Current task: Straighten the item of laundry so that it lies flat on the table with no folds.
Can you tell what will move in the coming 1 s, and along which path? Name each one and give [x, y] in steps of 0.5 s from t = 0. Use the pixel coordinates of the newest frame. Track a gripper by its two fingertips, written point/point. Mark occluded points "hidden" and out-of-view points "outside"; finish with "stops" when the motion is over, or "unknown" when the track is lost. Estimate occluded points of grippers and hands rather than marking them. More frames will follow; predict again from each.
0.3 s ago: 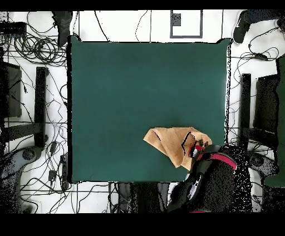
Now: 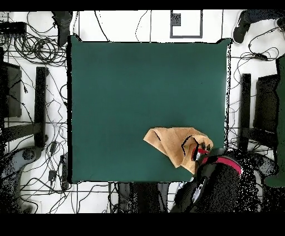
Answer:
right gripper: [203, 143]/[209, 145] [206, 144]/[212, 146] [215, 138]/[221, 139]

